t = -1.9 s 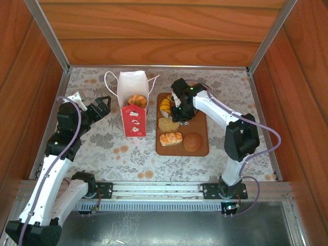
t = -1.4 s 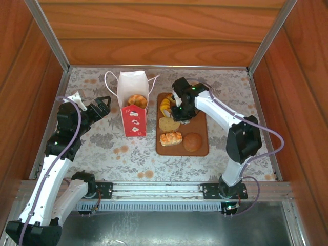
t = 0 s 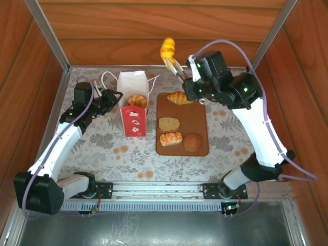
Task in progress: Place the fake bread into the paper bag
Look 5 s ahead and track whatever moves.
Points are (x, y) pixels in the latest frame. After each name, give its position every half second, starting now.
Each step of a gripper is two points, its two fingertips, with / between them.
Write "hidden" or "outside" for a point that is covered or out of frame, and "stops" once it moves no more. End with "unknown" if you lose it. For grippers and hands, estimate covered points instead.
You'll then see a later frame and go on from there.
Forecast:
yellow striped bread roll: (168, 53) (136, 55) (129, 70) (131, 81) hidden hidden hidden hidden hidden hidden hidden
white-tipped metal tongs: (184, 80) (158, 82) (150, 90) (149, 97) (149, 96) (150, 92) (166, 83) (188, 91) (197, 106) (190, 108) (184, 106)
robot's left gripper: (118, 98)/(122, 94) (120, 95)/(121, 94) (119, 95)/(120, 94) (120, 95)/(121, 94) (120, 95)/(120, 94) (119, 95)/(121, 94) (117, 96)/(121, 92) (112, 97)/(119, 91) (108, 101)/(118, 93) (107, 102)/(117, 95) (107, 103)/(117, 96)
robot's right gripper: (184, 86)/(191, 84) (159, 88)/(166, 85) (151, 97)/(158, 93) (150, 104)/(157, 99) (150, 104)/(159, 98) (150, 102)/(159, 96) (160, 93)/(169, 88) (197, 94)/(208, 91) (198, 115)/(208, 110) (194, 114)/(201, 106) (190, 111)/(196, 103)

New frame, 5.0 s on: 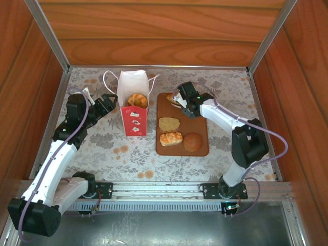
croissant: (179, 98) (179, 98) (182, 95) (189, 88) (192, 82) (191, 77) (175, 66) (143, 61) (122, 68) (130, 77) (134, 84)
white-tipped metal tongs: (184, 106) (184, 105) (188, 104) (197, 102) (202, 100) (203, 96) (193, 89) (167, 84) (148, 87) (151, 91) (151, 96)
robot's left gripper: (107, 103)/(117, 96) (106, 104)/(116, 96) (105, 103)/(116, 96) (102, 100)/(113, 93) (99, 99)/(111, 92) (100, 99)/(112, 92) (111, 100)/(120, 93) (118, 98)/(123, 93) (118, 95)/(120, 94) stops
robot's right gripper: (190, 111)/(196, 103) (192, 110)/(196, 105) (195, 107)/(199, 102) (201, 108)/(206, 104) (205, 107)/(211, 104) (205, 104)/(211, 102) (196, 95)/(202, 93) (167, 90)/(172, 87) (149, 94)/(153, 91) (151, 100)/(156, 97) (154, 102)/(159, 99)

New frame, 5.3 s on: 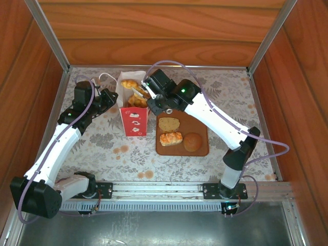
croissant: (134, 87) (135, 87) (134, 105) stops
round brown bun: (192, 142) (192, 142) (192, 142) (192, 142) (192, 142) (192, 142) (192, 142) (192, 142) (192, 142) (187, 124) (180, 103)
white-tipped metal tongs: (150, 98) (150, 96) (154, 91) (172, 95) (193, 118) (202, 141) (202, 151) (200, 152) (199, 153) (198, 137) (196, 120)
robot's left gripper: (117, 95)/(118, 94) (117, 95)/(118, 94) (115, 96)/(120, 93) (113, 98)/(121, 91) (107, 98)/(117, 90) (107, 97)/(117, 88) (107, 97)/(117, 88) (107, 97)/(117, 88) (108, 98)/(117, 89) (105, 97)/(115, 88) (112, 98)/(119, 89)
robot's right gripper: (153, 104)/(158, 101) (152, 104)/(160, 98) (154, 99)/(163, 93) (169, 100)/(179, 95) (198, 127)/(209, 125) (204, 153)/(214, 153) (199, 157)/(210, 157) (197, 157)/(208, 157) (197, 158)/(207, 158) (199, 149)/(208, 149) (193, 126)/(201, 124)

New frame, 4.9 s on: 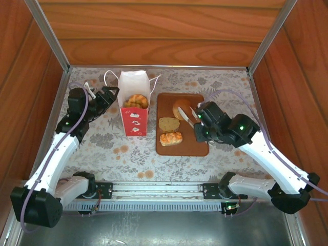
round brown bun: (182, 109) (169, 80) (154, 61) (127, 76) (134, 86) hidden hidden hidden hidden hidden hidden
white-tipped metal tongs: (198, 125) (188, 100) (175, 82) (150, 90) (151, 97) (150, 96) (152, 94) (174, 103) (196, 127) (195, 142) (190, 144)
robot's left gripper: (110, 98)/(118, 88) (116, 98)/(122, 90) (117, 97)/(121, 92) (117, 97)/(119, 94) (116, 96)/(118, 93) (116, 96)/(118, 93) (116, 96)/(118, 93) (114, 98)/(118, 93) (110, 99)/(116, 91) stops
robot's right gripper: (195, 131)/(203, 129) (188, 106)/(196, 103) (178, 86)/(186, 82) (150, 99)/(157, 94) (153, 105)/(162, 99) (152, 104)/(163, 97) (151, 103)/(162, 96) (171, 108)/(182, 101) (197, 133)/(208, 130) (193, 148)/(204, 148) (187, 151)/(197, 151)

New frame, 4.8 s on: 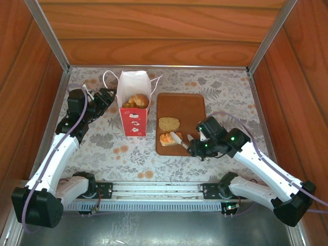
orange-topped oblong bread: (171, 139) (171, 139) (171, 139) (171, 139) (171, 139) (171, 137) (167, 128) (153, 101) (138, 79) (133, 81) (134, 88)
white-tipped metal tongs: (191, 146) (188, 141) (190, 142) (190, 142) (186, 141) (185, 141) (186, 135) (178, 117) (159, 97) (149, 96) (149, 99)
robot's left gripper: (108, 100)/(115, 90) (106, 99)/(113, 90) (102, 98)/(110, 89) (100, 99)/(109, 90) (100, 99)/(109, 91) (100, 100)/(109, 91) (102, 100)/(110, 92) (114, 97)/(120, 91) (121, 97)/(124, 94) (119, 95)/(121, 93) (120, 94)/(121, 93)
robot's right gripper: (188, 151)/(199, 151) (187, 147)/(198, 145) (191, 141)/(201, 135) (200, 150)/(204, 140) (194, 144)/(195, 133) (193, 143)/(194, 135) (194, 140)/(196, 133) (183, 126)/(188, 120) (160, 101)/(166, 97) (150, 104)/(155, 101) (149, 106)/(158, 101)

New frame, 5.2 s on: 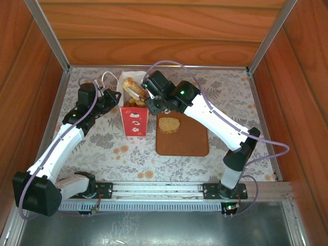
speckled bread slice: (169, 125) (169, 125) (169, 125) (169, 125) (169, 125) (168, 125) (169, 124) (174, 115) (179, 90) (175, 67) (137, 62)
white-tipped metal tongs: (149, 98) (156, 92) (195, 99) (197, 126) (189, 131) (186, 131) (188, 132) (195, 126) (204, 108) (204, 89) (172, 79)
robot's left gripper: (120, 94)/(121, 93) (119, 95)/(121, 93) (110, 92)/(119, 87) (104, 95)/(115, 89) (103, 99)/(115, 93) (102, 99)/(114, 93) (102, 99)/(114, 93) (101, 98)/(113, 92) (103, 92)/(114, 85) (113, 93)/(119, 87) (116, 91)/(117, 90)
robot's right gripper: (149, 105)/(159, 99) (153, 101)/(163, 95) (191, 105)/(203, 101) (197, 131)/(208, 131) (186, 134)/(194, 135) (184, 136)/(191, 136) (185, 138)/(190, 138) (194, 132)/(198, 132) (207, 115)/(212, 115) (202, 96)/(207, 95) (167, 83)/(172, 81)

